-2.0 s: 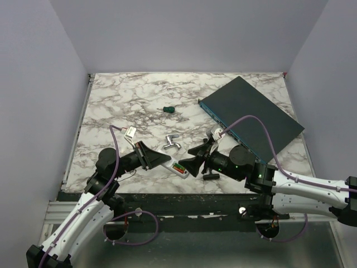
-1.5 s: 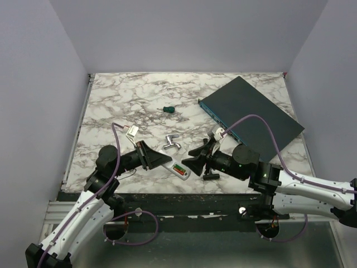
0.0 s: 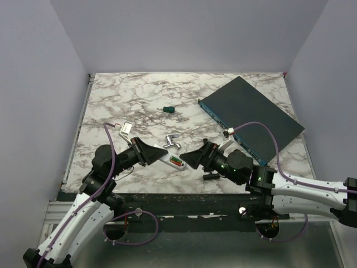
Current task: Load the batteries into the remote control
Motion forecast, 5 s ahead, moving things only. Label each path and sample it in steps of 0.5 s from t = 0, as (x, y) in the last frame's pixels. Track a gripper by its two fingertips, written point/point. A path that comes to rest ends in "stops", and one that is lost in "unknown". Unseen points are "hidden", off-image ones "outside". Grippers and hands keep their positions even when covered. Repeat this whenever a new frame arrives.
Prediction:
white remote control: (170, 159) (168, 157) (168, 156) (167, 156) (167, 156) (166, 156) (166, 156) (166, 156) (164, 156) (160, 155) (157, 155)
robot's left gripper: (166, 150)/(167, 150) (164, 148)/(165, 148) (163, 148)/(165, 148) (163, 149)/(164, 148) (162, 148)/(163, 147) (161, 148)/(163, 148) (161, 148)/(163, 148) (161, 149)/(162, 148) (161, 149)/(162, 148) (156, 148)/(157, 147) (154, 148)/(156, 148)
robot's right gripper: (181, 155)/(192, 156) (174, 150)/(186, 155) (170, 150)/(181, 155) (167, 151)/(179, 156) (169, 152)/(179, 157) (170, 152)/(178, 157) (170, 153)/(178, 157) (171, 153)/(178, 157) (178, 149)/(190, 152) (193, 150)/(210, 149) (184, 170)/(197, 161)

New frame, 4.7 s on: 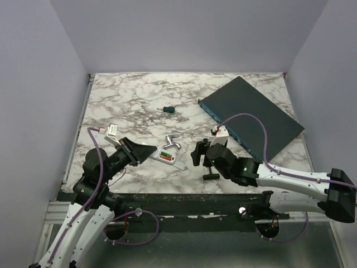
white remote control: (159, 154) (156, 155) (154, 156) stops
robot's left gripper: (154, 147)/(156, 146) (154, 149)/(156, 149) (153, 150)/(155, 150) (148, 150)/(150, 149) stops
robot's right gripper: (192, 153)/(208, 151) (183, 176)/(193, 165) (180, 175)/(188, 162) (180, 175)/(187, 163) (177, 172)/(183, 162) (177, 170)/(185, 160) (178, 169)/(185, 161) (178, 169)/(184, 162) (177, 170)/(183, 164) (178, 171)/(183, 166) (179, 171)/(183, 167)

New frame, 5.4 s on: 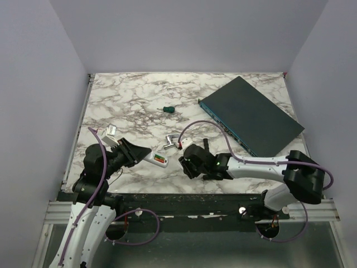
white remote control: (152, 157) (156, 158) (161, 161) (163, 159) stops
white battery cover: hidden (188, 158) (186, 157) (180, 158) (175, 158) (172, 159) (169, 160) stops
robot's left gripper: (148, 149)/(150, 149) (152, 150)/(153, 149) (156, 154)/(157, 153) stops
robot's right gripper: (185, 171)/(189, 167) (191, 164)/(195, 160) (190, 162)/(193, 157) (183, 164)/(186, 158) (176, 163)/(179, 157) (174, 164)/(176, 159) (174, 164)/(176, 158) (173, 165)/(175, 159) (172, 167)/(174, 161) (171, 167)/(174, 160) (168, 168)/(172, 155)

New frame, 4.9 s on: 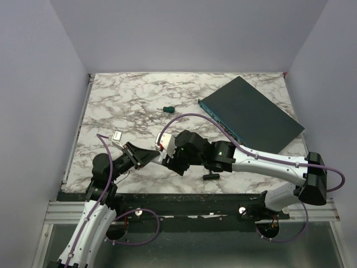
robot's right gripper: (168, 168)/(173, 155) (162, 167)/(169, 148) (177, 155)/(192, 145) (187, 156)/(194, 154) (182, 158)/(187, 158) (180, 160)/(182, 160) (178, 160)/(179, 160) (177, 161)/(178, 161) (176, 161)/(177, 161) (176, 161)/(178, 160) (171, 163)/(172, 162)

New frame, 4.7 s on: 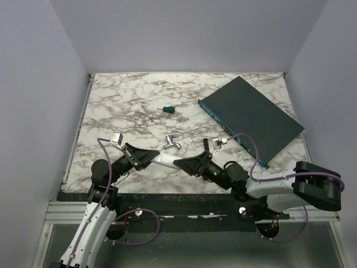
white remote control: (166, 160) (166, 160) (166, 159) (170, 157) (176, 153) (190, 143) (204, 133) (217, 122) (226, 118) (230, 115) (230, 115)
white battery cover: (173, 161) (173, 161) (173, 161) (177, 159) (183, 156) hidden hidden hidden hidden hidden hidden
robot's left gripper: (159, 152)/(158, 151) (159, 152)/(158, 150) (158, 151)/(158, 150) (158, 151)/(158, 150) (159, 154)/(157, 149) (149, 153)/(156, 149) (148, 159)/(157, 155) stops
robot's right gripper: (174, 161)/(176, 160) (171, 162)/(172, 162) (172, 161)/(172, 161) (172, 161)/(172, 161) (178, 161)/(179, 161) (195, 143)/(199, 142) (203, 145)/(207, 142) (213, 127)/(216, 123) (227, 118)/(229, 115) (224, 121)/(229, 115) (221, 122)/(229, 113)

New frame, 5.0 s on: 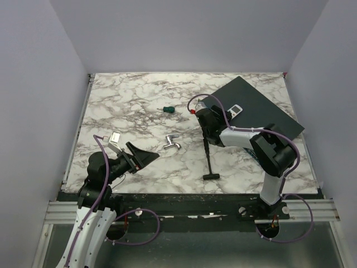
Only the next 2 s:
robot's left gripper: (151, 158)/(158, 154) (151, 159)/(158, 154) (151, 159)/(158, 154) (134, 151)/(148, 148) (125, 148)/(140, 145)
robot's right gripper: (221, 122)/(229, 113) (219, 131)/(227, 120) (212, 126)/(222, 115) (194, 147)/(208, 135) (210, 158)/(222, 149)

